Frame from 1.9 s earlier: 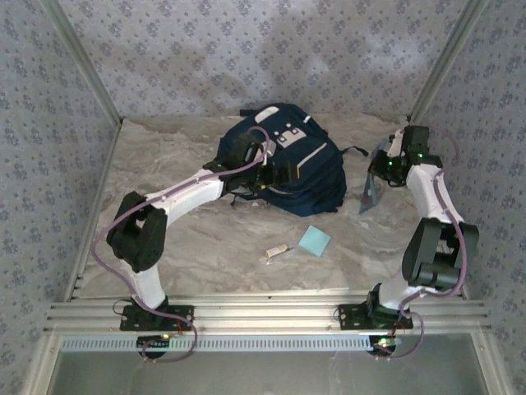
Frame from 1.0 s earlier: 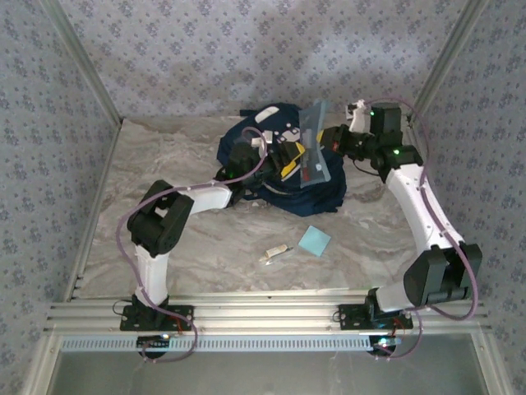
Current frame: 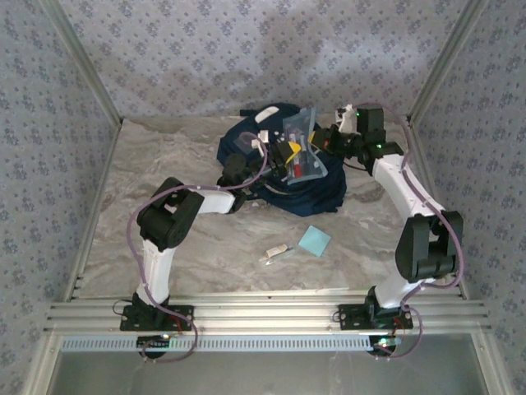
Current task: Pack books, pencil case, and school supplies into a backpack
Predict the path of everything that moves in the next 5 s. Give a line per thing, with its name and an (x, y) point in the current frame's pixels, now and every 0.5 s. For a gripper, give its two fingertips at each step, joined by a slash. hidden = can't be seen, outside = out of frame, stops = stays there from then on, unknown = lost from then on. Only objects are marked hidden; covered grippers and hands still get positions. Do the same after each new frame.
translucent pencil pouch: (303, 146) (303, 147) (292, 126) (294, 123) (298, 125) (326, 132) (360, 148) (370, 159) (369, 165) (367, 169) (326, 169)
left gripper: (299, 146)/(292, 165) (300, 150)/(298, 155) (293, 129)/(294, 132) (295, 126)/(294, 135) (299, 129)/(296, 146) (303, 143)/(298, 161) (311, 167)/(305, 177) (310, 183)/(305, 187) (301, 171)/(298, 174) (290, 142)/(288, 147) (294, 138)/(293, 143)
right gripper: (309, 137)/(309, 140) (309, 129)/(310, 139) (311, 146)/(325, 160) (309, 142)/(321, 152) (307, 132)/(310, 137) (332, 137)/(333, 140) (361, 152)/(363, 155) (371, 162)/(372, 166) (371, 168)/(372, 171) (369, 173)/(371, 177) (330, 173)/(331, 176)

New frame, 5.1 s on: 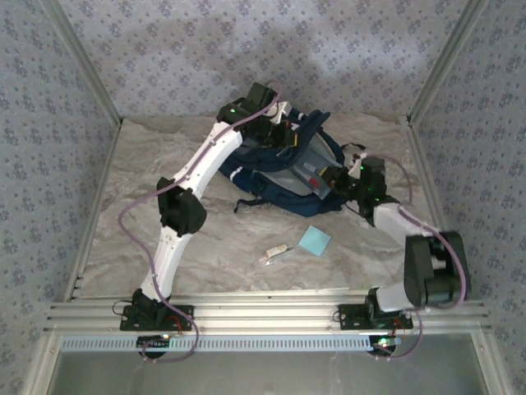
translucent pencil pouch: (316, 169) (302, 169) (293, 170) hidden hidden hidden hidden hidden hidden hidden hidden
left gripper: (296, 138)/(294, 143) (297, 139)/(296, 144) (301, 136)/(297, 144) (272, 129)/(265, 141) (243, 138)/(236, 151) (239, 147)/(232, 158) (240, 149)/(233, 159) (241, 149)/(234, 159) (238, 151)/(232, 160) (239, 155)/(230, 165) (243, 158)/(232, 171)
right gripper: (320, 173)/(321, 176) (317, 163)/(322, 172) (310, 164)/(317, 178) (271, 184)/(280, 196) (245, 181)/(255, 193) (243, 179)/(251, 191) (246, 182)/(252, 193) (250, 177)/(255, 187) (249, 175)/(254, 186) (252, 179)/(258, 190) (257, 183)/(262, 193)

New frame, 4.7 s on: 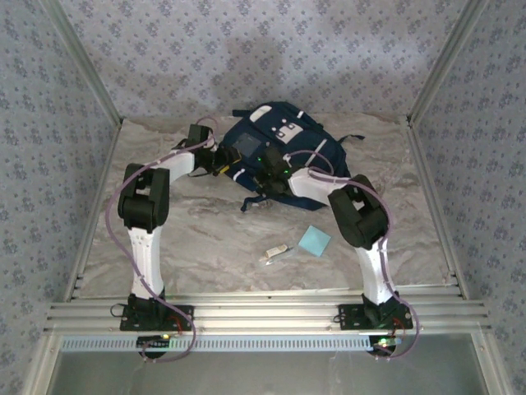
navy blue backpack: (286, 156) (285, 156) (284, 156) (284, 156) (284, 156) (285, 156) (286, 156) (279, 157) (274, 158) (268, 158) (262, 158)
left gripper: (241, 156)/(229, 168) (245, 160)/(234, 173) (248, 163)/(238, 178) (252, 166)/(242, 183) (257, 161)/(248, 176) (261, 164)/(256, 174) (264, 168)/(261, 174) (250, 166)/(247, 172) (235, 156)/(230, 167) (238, 161)/(231, 174) (244, 170)/(237, 186)
right gripper: (254, 180)/(260, 192) (260, 184)/(264, 193) (265, 188)/(268, 195) (271, 192)/(272, 197) (270, 192)/(271, 197) (272, 192)/(273, 197) (280, 191)/(281, 196) (297, 186)/(297, 191) (297, 184)/(298, 189) (285, 185)/(286, 190) (271, 187)/(272, 192)

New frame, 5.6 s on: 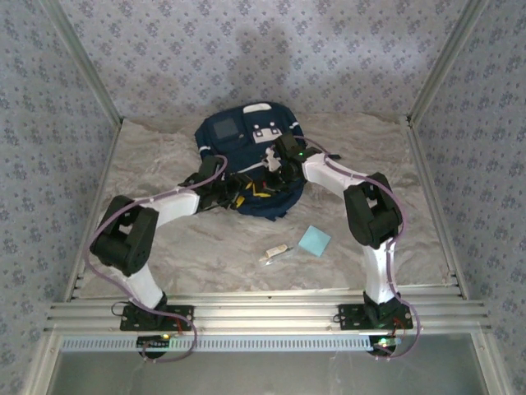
navy blue backpack: (254, 158) (255, 157) (251, 159) (237, 162) (225, 166) (221, 167) (226, 166) (229, 170) (233, 173) (228, 171) (233, 165)
left gripper: (251, 182)/(244, 199) (252, 188)/(250, 193) (233, 182)/(232, 187) (223, 178)/(217, 193) (218, 180)/(210, 201) (220, 188)/(213, 207) (224, 191)/(213, 207) (220, 192)/(208, 207) (215, 190)/(209, 203) (214, 180)/(201, 197) (217, 178)/(205, 197)
right gripper: (254, 190)/(255, 195) (262, 192)/(264, 197) (286, 183)/(288, 187) (262, 191)/(265, 195) (240, 197)/(243, 202) (232, 200)/(235, 205) (243, 198)/(246, 203) (258, 188)/(261, 193) (281, 176)/(299, 175) (268, 177)/(279, 183) (258, 162)/(269, 170)

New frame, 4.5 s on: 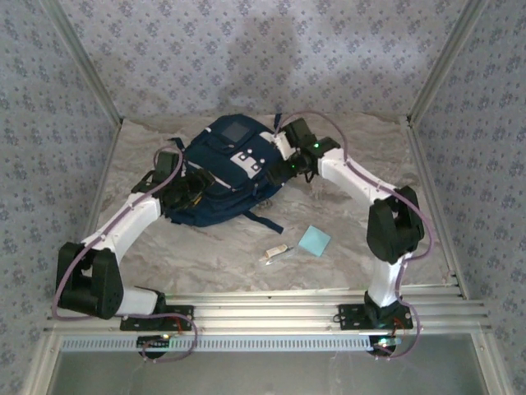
navy blue backpack: (228, 171) (233, 165) (233, 164) (233, 163) (236, 160) (238, 158) (238, 158) (238, 158) (241, 158) (247, 157) (256, 156)
left gripper: (214, 180)/(201, 197) (217, 178)/(205, 197) (218, 174)/(205, 193) (219, 170)/(206, 189) (219, 175)/(212, 187) (220, 179)/(217, 185) (220, 177)/(217, 183) (219, 177)/(216, 183) (224, 176)/(221, 182) (232, 177)/(228, 183) (244, 178)/(242, 184)
right gripper: (268, 177)/(279, 183) (258, 162)/(269, 170) (249, 174)/(259, 181) (241, 185)/(250, 192) (243, 187)/(251, 194) (245, 189)/(251, 197) (246, 182)/(253, 190) (242, 184)/(248, 191) (233, 196)/(239, 203) (241, 183)/(247, 192) (247, 179)/(251, 190)

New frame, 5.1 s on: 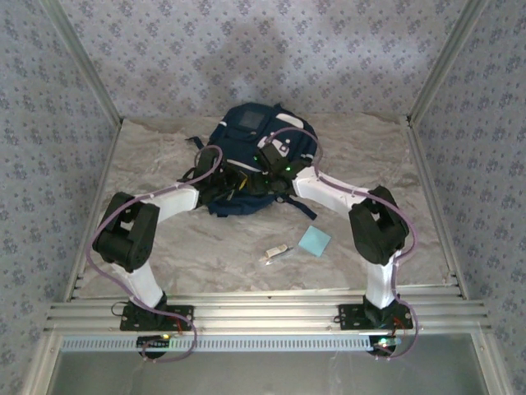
navy blue backpack: (257, 156) (258, 156) (259, 156) (262, 156) (264, 157) (267, 157) (271, 157) (275, 157) (281, 158) (286, 158) (292, 159)
left gripper: (247, 177)/(244, 184) (249, 176)/(246, 183) (250, 176)/(248, 182) (253, 176)/(251, 182) (253, 168)/(246, 178) (249, 159)/(236, 175) (236, 197)/(230, 204) (243, 199)/(238, 206) (249, 188)/(245, 196) (254, 176)/(251, 186) (260, 165)/(257, 177)
right gripper: (249, 182)/(252, 193) (251, 184)/(255, 194) (257, 187)/(259, 196) (268, 190)/(269, 196) (274, 189)/(275, 195) (278, 188)/(279, 193) (284, 187)/(285, 193) (279, 190)/(280, 196) (280, 185)/(283, 193) (280, 180)/(286, 190) (281, 176)/(288, 187)

